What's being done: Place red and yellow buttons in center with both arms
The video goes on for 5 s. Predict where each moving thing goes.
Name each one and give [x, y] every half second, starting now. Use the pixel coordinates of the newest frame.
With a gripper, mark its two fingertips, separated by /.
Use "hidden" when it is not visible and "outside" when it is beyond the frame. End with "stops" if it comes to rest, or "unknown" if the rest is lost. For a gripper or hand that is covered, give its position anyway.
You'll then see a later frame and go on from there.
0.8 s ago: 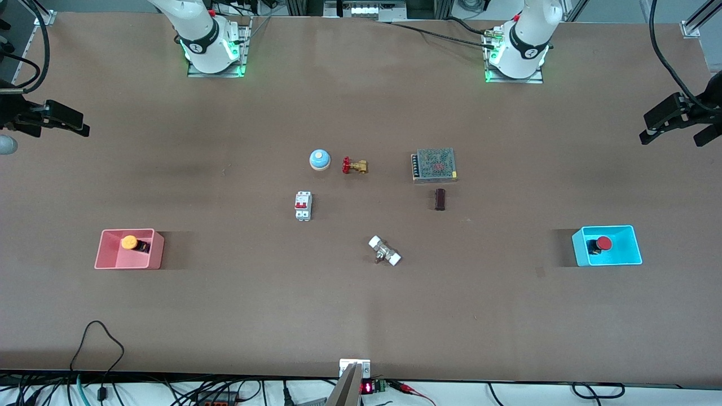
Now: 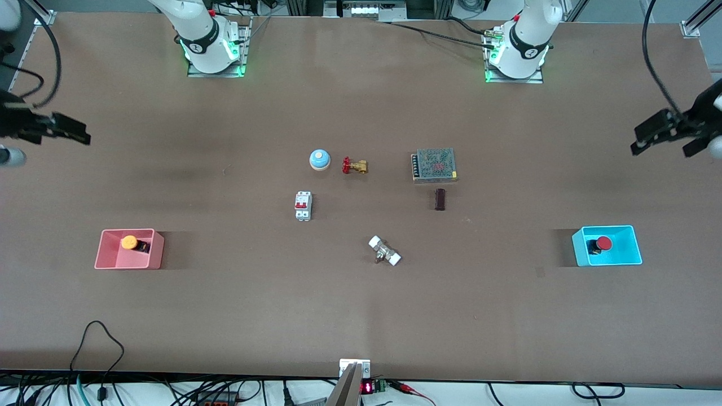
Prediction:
yellow push button: [134, 244] [134, 244] [134, 244] [134, 244] [134, 244] [134, 244] [134, 244] [133, 244] [117, 245] [177, 235] [238, 227]
red push button: [600, 245] [600, 245] [600, 245] [600, 245] [600, 245] [600, 245] [603, 245] [607, 245] [623, 241] [575, 238] [518, 233]
robot's left gripper: [633, 153]/[681, 154] [626, 199]/[669, 201] [625, 226]/[663, 229] [595, 239]/[628, 241] [593, 239]/[624, 240] [593, 238]/[618, 240] [595, 239]/[612, 240] [601, 242]/[615, 243] [620, 234]/[635, 235] [570, 232]/[585, 233] [512, 227]/[526, 227]
robot's right gripper: [42, 141]/[87, 142] [70, 203]/[108, 205] [98, 237]/[131, 239] [110, 244]/[142, 245] [112, 243]/[144, 244] [115, 241]/[147, 243] [120, 244]/[146, 245] [126, 246]/[140, 246] [107, 247]/[123, 246] [174, 236]/[189, 233] [234, 230]/[248, 229]

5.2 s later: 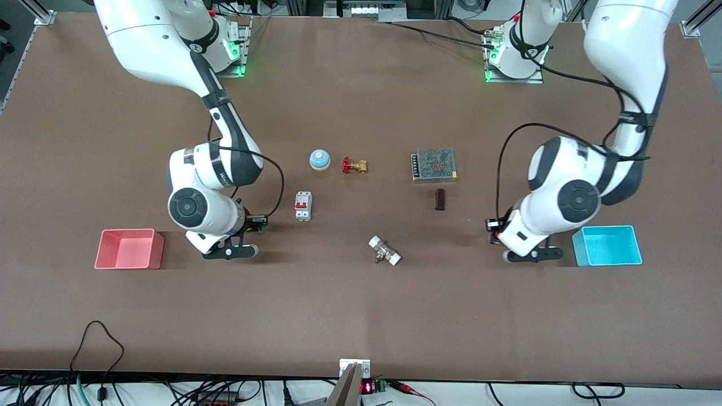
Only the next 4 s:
red push button: [498, 231] [471, 231] stops
robot's left gripper: [493, 228]/[507, 227] [467, 229]/[480, 228] [463, 231]/[480, 229] [478, 237]/[507, 232] [511, 231]/[546, 226] [533, 223]/[570, 219] [560, 202]/[601, 201] [616, 162]/[664, 164] [631, 141]/[681, 144]
robot's right gripper: [244, 225]/[258, 225] [257, 223]/[270, 223] [252, 224]/[273, 225] [229, 217]/[263, 221] [160, 195]/[199, 199] [45, 171]/[89, 171] [47, 147]/[92, 149] [44, 139]/[89, 140] [39, 134]/[84, 135]

